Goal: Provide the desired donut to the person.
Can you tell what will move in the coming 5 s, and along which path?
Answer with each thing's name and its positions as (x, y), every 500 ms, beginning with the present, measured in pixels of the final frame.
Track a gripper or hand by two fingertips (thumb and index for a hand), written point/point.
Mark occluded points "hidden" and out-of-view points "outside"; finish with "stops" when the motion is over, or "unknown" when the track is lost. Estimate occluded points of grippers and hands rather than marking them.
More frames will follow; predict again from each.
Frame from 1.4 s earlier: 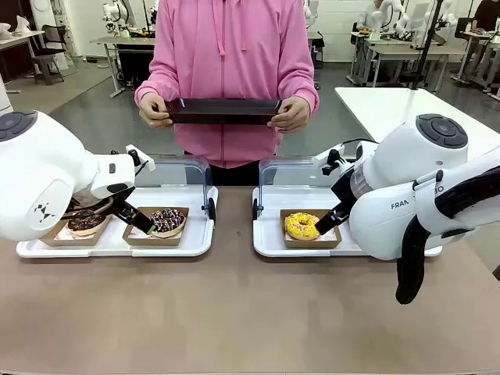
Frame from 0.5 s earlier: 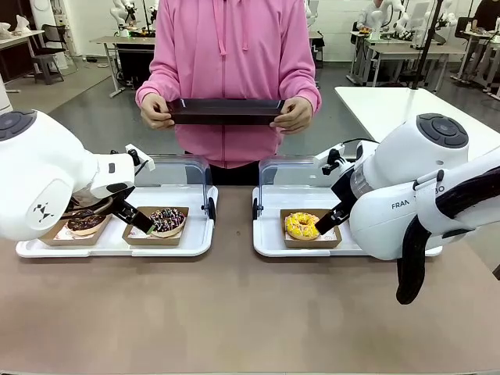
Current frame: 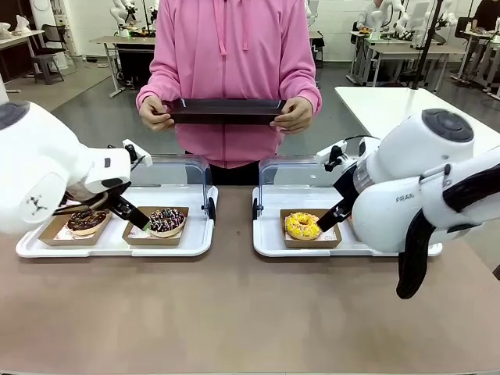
dark serving tray: (225, 111) (225, 111) (225, 111) (225, 111) (226, 111) (227, 110) (230, 114) (230, 116) (215, 116) (204, 116) (199, 114)
hand on the left: (165, 111)/(170, 116) (164, 111)/(170, 117) (164, 111)/(170, 117) (163, 112)/(170, 117) (164, 111)/(171, 117) (166, 111)/(172, 116) (173, 115)/(175, 123) (176, 117)/(175, 127) (159, 113)/(159, 124) (149, 114)/(150, 125) (143, 112)/(146, 123)
hand on the right: (283, 111)/(274, 120) (283, 111)/(274, 120) (282, 111)/(274, 120) (282, 111)/(274, 120) (282, 111)/(274, 119) (283, 110)/(274, 119) (285, 118)/(277, 126) (286, 124)/(279, 132) (280, 125)/(274, 133) (286, 140)/(296, 151) (290, 144)/(302, 155)
robot's left gripper: (145, 227)/(120, 210) (88, 195)/(68, 179) (20, 171)/(1, 155) (1, 165)/outside outside stops
robot's right gripper: (347, 209)/(321, 227) (392, 172)/(376, 192) (467, 147)/(454, 169) (477, 149)/(463, 169) (479, 139)/(463, 161) stops

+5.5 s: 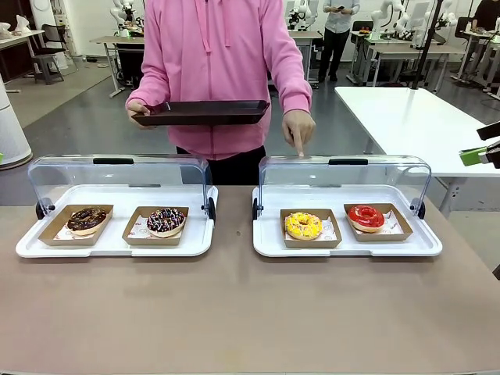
yellow sprinkled donut in cardboard box: (310, 228) (310, 228) (310, 228) (310, 228) (310, 228) (310, 228) (309, 228) (308, 226) (306, 225) (301, 220) (323, 216)
dark serving tray: (204, 112) (213, 112) (213, 111) (213, 111) (215, 111) (216, 111) (216, 111) (215, 111) (214, 112) (213, 112) (210, 113)
hand on the left: (148, 112)/(150, 122) (157, 109)/(157, 120) (157, 108)/(157, 119) (157, 108)/(157, 119) (159, 108)/(159, 119) (161, 108)/(160, 119) (161, 109)/(160, 119) (160, 109)/(159, 119) (159, 109)/(159, 119) (158, 109)/(158, 120) (155, 110)/(155, 120)
hand on the right: (291, 143)/(302, 155) (291, 141)/(302, 156) (291, 141)/(302, 156) (291, 141)/(302, 156) (292, 141)/(302, 156) (293, 141)/(302, 156) (293, 141)/(302, 156) (293, 141)/(302, 156) (292, 141)/(302, 156) (291, 141)/(302, 156) (282, 120)/(283, 127)
robot's right gripper: (478, 136)/(462, 159) (479, 136)/(462, 159) (395, 153)/(389, 184) (343, 202)/(348, 233) (329, 220)/(336, 249) (323, 218)/(329, 246) (325, 226)/(329, 244) (326, 233)/(329, 244) (327, 243)/(327, 243) (323, 237)/(323, 237) (351, 236)/(351, 236)

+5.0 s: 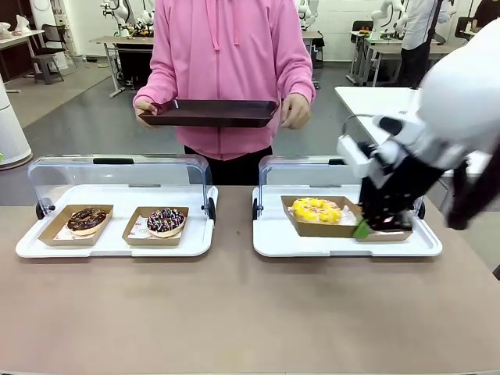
yellow sprinkled donut in cardboard box: (323, 216) (346, 176) (344, 173) (344, 171) (344, 171) (344, 171) (344, 171) (343, 170) (286, 131) (265, 123) (256, 125)
dark serving tray: (210, 113) (216, 113) (219, 114) (222, 114) (224, 122) (224, 135) (222, 145) stops
hand on the left: (155, 110)/(155, 120) (160, 111)/(159, 121) (164, 111)/(162, 121) (166, 111)/(164, 121) (159, 116)/(158, 127) (149, 125)/(152, 137) (140, 134)/(148, 146) stops
hand on the right: (282, 120)/(283, 127) (276, 108)/(275, 124) (279, 111)/(278, 126) (283, 113)/(280, 127) (292, 123)/(293, 134) (298, 134)/(304, 143) (299, 141)/(307, 149) (302, 140)/(308, 149) stops
robot's right gripper: (351, 236)/(351, 236) (390, 204)/(391, 205) (386, 198)/(386, 198) (387, 197)/(387, 198) (387, 197)/(388, 198) (387, 197)/(387, 198) (387, 197)/(387, 198) (387, 197)/(387, 198) (321, 148)/(321, 149) (277, 131)/(277, 132) (278, 139)/(278, 139)

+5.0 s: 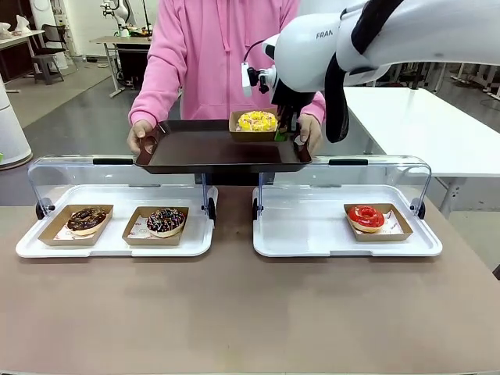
yellow sprinkled donut in cardboard box: (256, 125) (257, 130) (258, 135) (258, 134) (260, 129) (260, 119) (258, 113) stops
dark serving tray: (223, 146) (223, 146) (223, 146) (225, 144) (228, 137) (229, 125) (229, 118) stops
hand on the left: (141, 136)/(149, 147) (141, 136)/(149, 147) (141, 136)/(149, 147) (142, 134)/(151, 146) (149, 126)/(157, 138) (161, 114)/(164, 126) (169, 116)/(166, 126) (172, 119)/(166, 126) stops
hand on the right: (303, 139)/(309, 151) (303, 139)/(309, 151) (303, 140)/(309, 151) (302, 137)/(309, 148) (301, 131)/(307, 143) (300, 120)/(300, 132) (299, 119)/(297, 129) (288, 120)/(291, 131) (283, 122)/(288, 133) stops
robot's right gripper: (278, 139)/(278, 139) (278, 144)/(279, 156) (274, 137)/(275, 151) (275, 129)/(278, 153) (274, 130)/(277, 153) (275, 130)/(277, 153) (275, 130)/(278, 153) (303, 119)/(304, 142) (413, 136)/(408, 167) (459, 137)/(449, 163) (464, 142)/(450, 165)

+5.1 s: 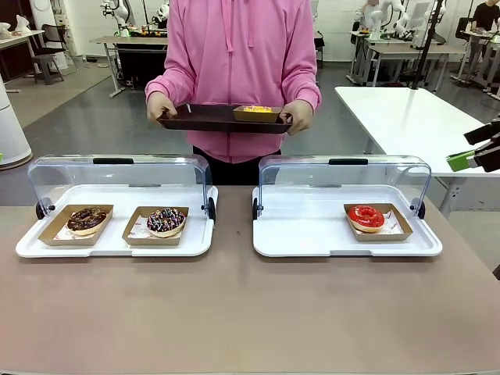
yellow sprinkled donut in cardboard box: (257, 113) (257, 113) (256, 113) (257, 113) (258, 113) (262, 113) (271, 113) (272, 114) (264, 114) (254, 114) (251, 113)
dark serving tray: (226, 118) (225, 118) (224, 117) (225, 118) (226, 118) (231, 118) (241, 119) (242, 119) (234, 119) (223, 119) (220, 119)
hand on the left: (173, 116)/(166, 123) (174, 115)/(166, 123) (175, 114)/(166, 122) (175, 113)/(166, 122) (177, 112)/(167, 121) (165, 118)/(155, 129) (117, 132)/(97, 147) (90, 140)/(64, 155) (89, 141)/(63, 155) stops
hand on the right: (283, 120)/(287, 131) (282, 120)/(287, 131) (281, 120)/(286, 131) (281, 120)/(286, 131) (283, 119)/(288, 131) (290, 117)/(292, 130) (302, 117)/(302, 129) (303, 117)/(303, 129) (295, 116)/(296, 129) (284, 116)/(285, 130) (281, 116)/(281, 129)
robot's left gripper: outside outside outside outside outside outside outside outside outside (10, 195)/(1, 170) outside
robot's right gripper: (466, 141)/(450, 164) (471, 133)/(452, 157) stops

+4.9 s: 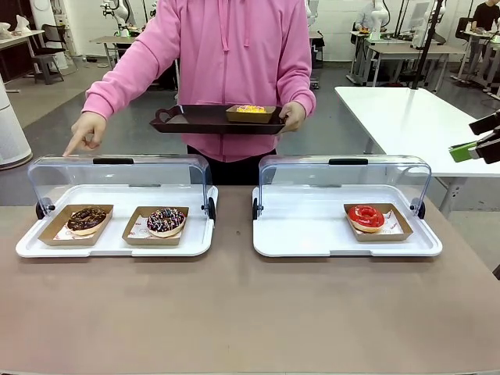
robot's left gripper: outside outside outside/(16, 203) (22, 239)/(46, 210) (33, 243)/(54, 216) (34, 246)/(53, 219) (41, 251)/(58, 224) (45, 250)/(57, 231) (51, 247)/(55, 240) (53, 241)/(54, 241) (34, 240)/(34, 240)

